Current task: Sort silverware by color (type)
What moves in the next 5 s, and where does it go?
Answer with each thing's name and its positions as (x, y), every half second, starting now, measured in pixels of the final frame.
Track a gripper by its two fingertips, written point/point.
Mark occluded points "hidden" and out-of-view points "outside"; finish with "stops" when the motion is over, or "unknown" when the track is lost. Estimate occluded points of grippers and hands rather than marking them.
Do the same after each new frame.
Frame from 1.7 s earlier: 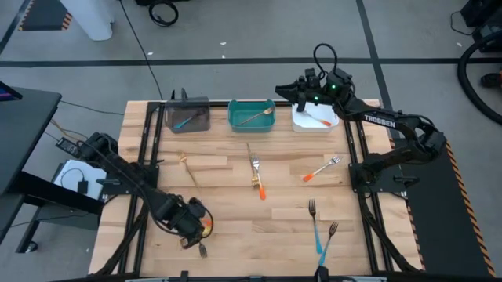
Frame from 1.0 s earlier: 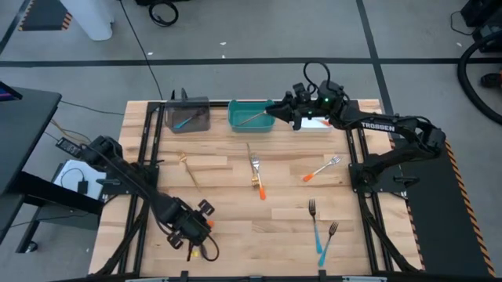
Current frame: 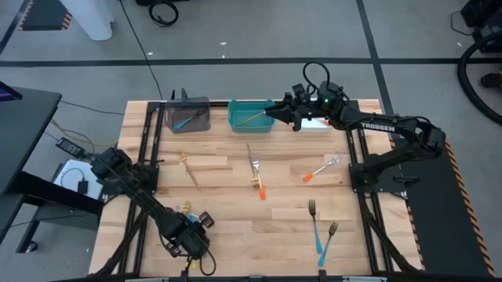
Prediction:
black fork with blue handle: (196, 236) hidden hidden hidden hidden (194, 116) (190, 111) (189, 114) (189, 117) stops
robot's left gripper: (201, 235)/(197, 239) (199, 237)/(199, 237) (212, 234)/(211, 234) (221, 199)/(221, 199) (212, 140)/(212, 140) (188, 116)/(188, 116) (189, 107)/(190, 107) (190, 106)/(191, 108) (194, 107)/(196, 111) (223, 111)/(224, 114) (232, 109)/(232, 113)
robot's right gripper: (266, 112)/(265, 109) (266, 113)/(265, 110) (266, 113)/(265, 110) (270, 105)/(269, 103) (279, 92)/(278, 90) (284, 85)/(284, 82) (286, 83)/(286, 80) (285, 82)/(286, 79) (288, 80)/(289, 78) (302, 127)/(304, 123) (318, 156)/(317, 151)

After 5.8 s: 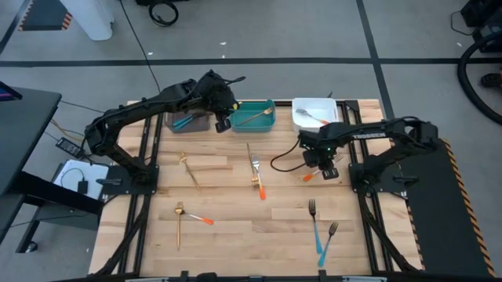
silver fork with orange handle: (322, 168) (322, 168) (323, 166) (320, 133) (315, 93) (314, 105) (312, 116) stops
robot's left gripper: (232, 108)/(234, 112) (232, 108)/(234, 112) (234, 107)/(235, 111) (233, 107)/(235, 110) (232, 111)/(234, 114) (225, 116)/(226, 120) (215, 124)/(219, 127) (205, 138)/(210, 140) (184, 157)/(190, 159) (183, 168)/(189, 168) (190, 168)/(195, 167)
robot's right gripper: (321, 169)/(319, 165) (323, 171)/(322, 167) (323, 167)/(323, 167) (312, 146)/(312, 145) (312, 93)/(313, 93) (311, 108)/(312, 106) (314, 102)/(316, 98) (314, 100)/(316, 96) (316, 105)/(318, 101) (315, 115)/(317, 111) (313, 115)/(316, 112)

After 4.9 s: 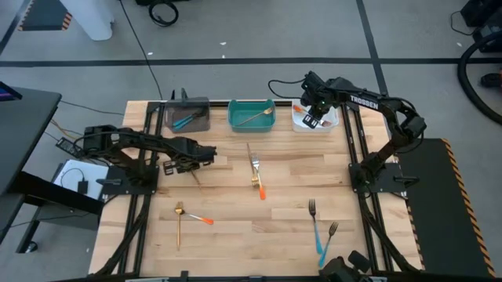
gold spoon: (190, 172) (191, 167) (210, 152) (231, 111) (239, 92) (249, 107) (255, 113) stops
robot's left gripper: (188, 168)/(193, 167) (189, 168)/(191, 168) (211, 162)/(212, 162) (235, 93)/(236, 94) (247, 90)/(247, 91) (251, 102)/(252, 104) (246, 103)/(248, 107) (202, 143)/(206, 146) (193, 171)/(196, 175) (184, 197)/(188, 200) (186, 197)/(190, 201)
robot's right gripper: (313, 116)/(316, 112) (313, 115)/(316, 112) (313, 115)/(315, 111) (310, 113)/(313, 109) (305, 112)/(307, 109) (304, 112)/(307, 109) (303, 110)/(306, 108) (301, 108)/(304, 106) (301, 118)/(304, 116) (297, 144)/(300, 141) (314, 187)/(317, 183)

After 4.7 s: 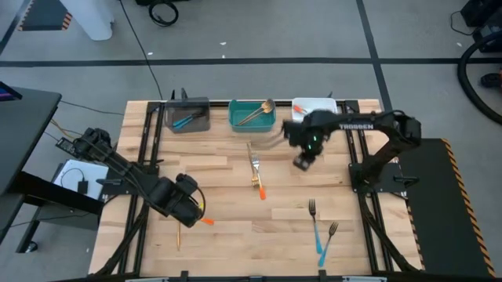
black fork with blue handle: (315, 226) (315, 226) (315, 226) (315, 226) (315, 226) (304, 205) (290, 178) (278, 151) (270, 125) (263, 102) (259, 94)
black fork with blue handle: (328, 244) (328, 244) (328, 244) (328, 244) (328, 244) (336, 245) (346, 247) (354, 248) stops
robot's left gripper: (184, 200)/(188, 204) (187, 197)/(190, 200) (187, 196)/(191, 200) (190, 198)/(193, 202) (191, 196)/(195, 200) (193, 191)/(197, 195) (200, 179)/(204, 182) (235, 153)/(239, 155) (251, 111)/(254, 114) (250, 108)/(253, 111) (252, 111)/(255, 115)
robot's right gripper: (308, 163)/(310, 160) (308, 198)/(312, 195) (311, 215)/(315, 213) (312, 223)/(316, 221) (314, 219)/(318, 218) (315, 217)/(316, 216) (294, 193)/(294, 193) (276, 139)/(276, 139) (268, 118)/(268, 118) (265, 99)/(265, 99) (256, 92)/(257, 92)

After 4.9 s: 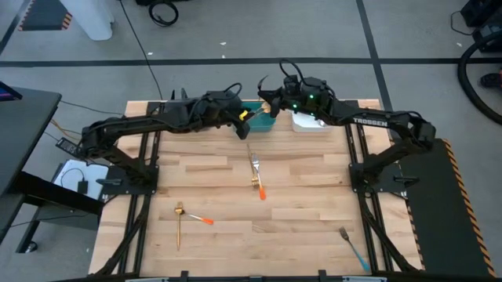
black fork with blue handle: (260, 94) (256, 92) (256, 93) (248, 93) (220, 97) (196, 106) (192, 111) (189, 115) stops
robot's left gripper: (251, 110)/(254, 113) (251, 109)/(254, 112) (256, 107)/(257, 108) (252, 105)/(252, 105) (208, 110)/(208, 110) (186, 114)/(186, 114) (183, 118)/(183, 118) (177, 114)/(178, 115) (176, 114)/(178, 117) (168, 137)/(172, 139) (171, 145)/(175, 147)
robot's right gripper: (259, 92)/(259, 92) (255, 92)/(256, 91) (256, 91)/(256, 91) (256, 91)/(257, 89) (263, 80)/(265, 78) (269, 74)/(271, 71) (269, 76)/(272, 73) (269, 76)/(272, 73) (269, 76)/(272, 73) (272, 96)/(275, 94) (265, 119)/(268, 116)

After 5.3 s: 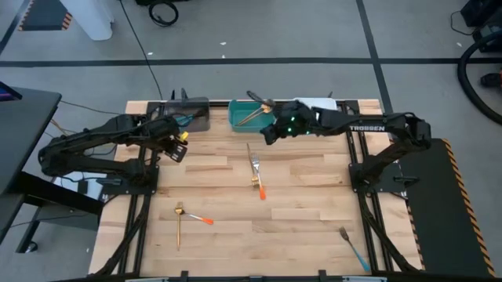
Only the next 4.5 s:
silver fork with orange handle: (259, 177) (259, 177) (259, 177) (259, 177) (261, 176) (265, 169) (280, 142) (309, 103) (311, 109) (312, 114)
robot's left gripper: (174, 146)/(178, 148) (182, 141)/(185, 143) (182, 141)/(185, 143) (183, 140)/(186, 143) (185, 139)/(188, 142) (185, 139)/(188, 142) (191, 135)/(194, 138) (197, 129)/(200, 132) stops
robot's right gripper: (260, 131)/(264, 129) (252, 168)/(256, 167) (252, 172)/(256, 171) (257, 169)/(261, 168) (259, 174)/(263, 173) (263, 171)/(264, 171) (275, 127)/(275, 127) (309, 97)/(309, 97) (310, 106)/(311, 106) (314, 108)/(316, 104)

